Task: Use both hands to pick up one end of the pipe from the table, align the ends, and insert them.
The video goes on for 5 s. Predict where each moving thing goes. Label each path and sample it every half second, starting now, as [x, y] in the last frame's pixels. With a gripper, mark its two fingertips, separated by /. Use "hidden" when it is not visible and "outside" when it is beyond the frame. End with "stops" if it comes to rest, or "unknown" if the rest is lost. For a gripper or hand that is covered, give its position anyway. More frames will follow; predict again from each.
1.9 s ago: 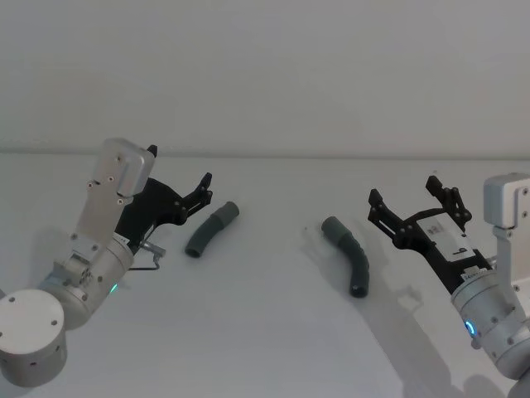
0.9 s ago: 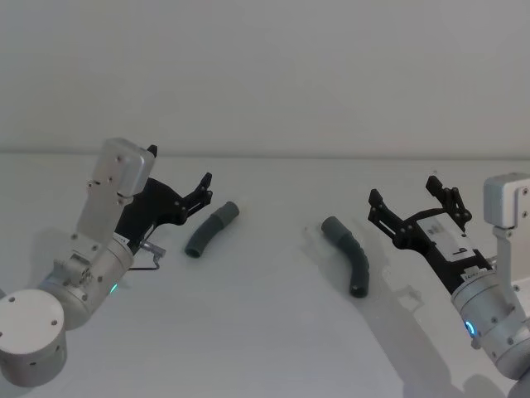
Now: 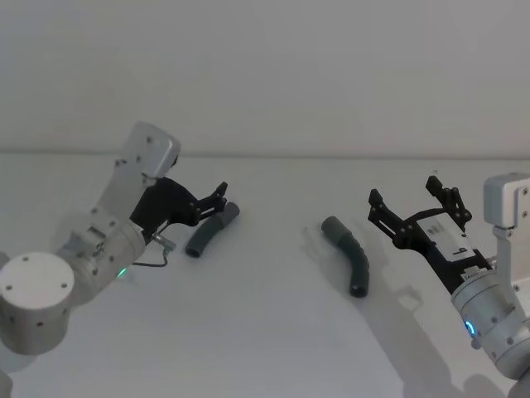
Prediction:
robot's left gripper: [176, 153]/[223, 184] [187, 171]/[226, 207] [188, 181]/[224, 216] [191, 187]/[227, 219] [189, 197]/[226, 227] [191, 202]/[228, 231] [192, 205]/[230, 232] [194, 208]/[230, 233] [202, 214]/[222, 228] [206, 217]/[217, 225] [206, 217]/[218, 225]
robot's right gripper: [374, 193]/[429, 180] [374, 193]/[429, 180] [374, 194]/[429, 180] [374, 194]/[429, 180] [374, 193]/[429, 180] [374, 194]/[429, 180] [374, 193]/[429, 180] [374, 193]/[429, 180] [374, 193]/[429, 180] [374, 193]/[429, 180] [358, 196]/[410, 178]

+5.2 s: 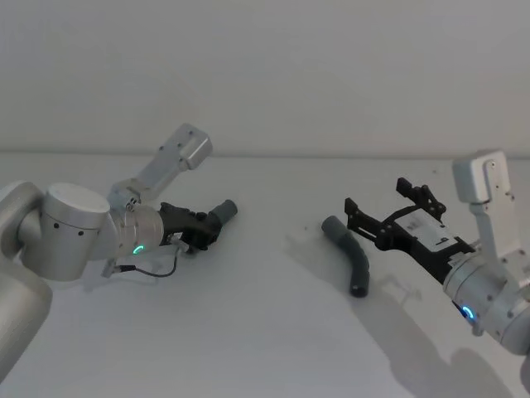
robot's right gripper: [347, 204]/[397, 183] [344, 231]/[388, 208] [345, 252]/[386, 228] [338, 257]/[378, 232] [336, 255]/[376, 232] [332, 256]/[371, 232] [330, 259]/[369, 233] [330, 257]/[369, 233] [335, 253]/[362, 237] [345, 248]/[355, 242] [345, 248]/[355, 242]

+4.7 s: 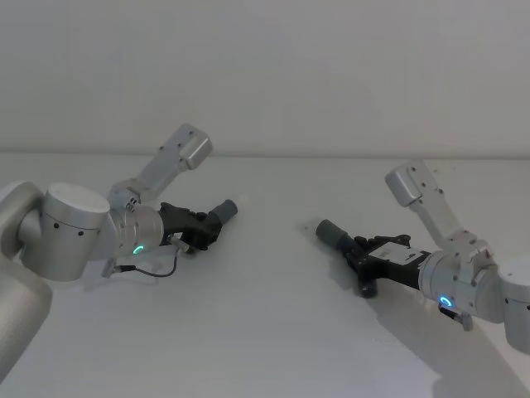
gray corrugated hose with white connector: [211, 224] [211, 224] [211, 224] [210, 209] [216, 197] [224, 185] [231, 172] [237, 177] [243, 184] [248, 193] [246, 203]
gray corrugated hose with socket: [351, 253] [351, 253] [349, 241] [347, 201] [353, 187] [361, 179] [369, 172] [363, 204] [359, 222] [359, 237] [360, 244]
robot's left gripper: [206, 217]/[218, 225] [206, 217]/[218, 225] [206, 217]/[218, 225] [204, 205]/[217, 214] [211, 181]/[223, 190] [226, 167]/[237, 178] [226, 164]/[235, 177] [232, 168]/[239, 182] [239, 175]/[244, 191] [243, 183]/[246, 200] [241, 195]/[243, 212]
robot's right gripper: [345, 248]/[355, 242] [345, 248]/[355, 242] [342, 237]/[352, 231] [340, 197]/[351, 191] [352, 157]/[363, 150] [365, 146]/[376, 138] [363, 171]/[372, 160] [356, 202]/[362, 190] [352, 220]/[357, 208] [351, 236]/[356, 223] [352, 244]/[357, 231]

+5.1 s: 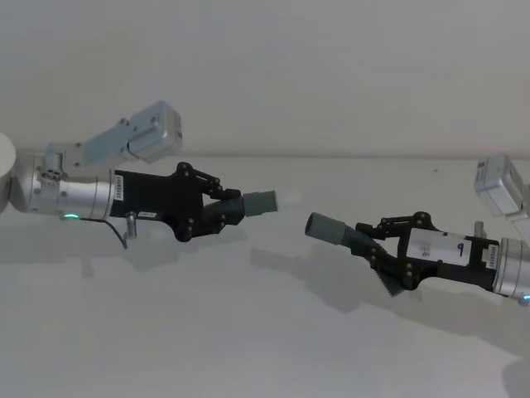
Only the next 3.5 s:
gray corrugated hose with white connector: [246, 206] [243, 215] [243, 220] [244, 223] [245, 226] [247, 229] [248, 232] [248, 234]
gray corrugated hose with socket: [360, 245] [359, 244] [359, 243] [357, 244] [354, 242] [350, 241] [349, 247] [349, 250]
robot's left gripper: [240, 196]/[242, 214] [238, 204]/[239, 222] [238, 209]/[239, 227] [239, 212]/[239, 230] [240, 216]/[239, 234] [242, 219]/[241, 237] [243, 222]/[242, 240] [243, 224]/[242, 242]
robot's right gripper: [353, 244]/[357, 231] [352, 243]/[356, 230] [351, 243]/[355, 230] [349, 244]/[353, 231] [346, 242]/[350, 229] [343, 242]/[346, 229] [341, 250]/[344, 236] [341, 255]/[344, 240]

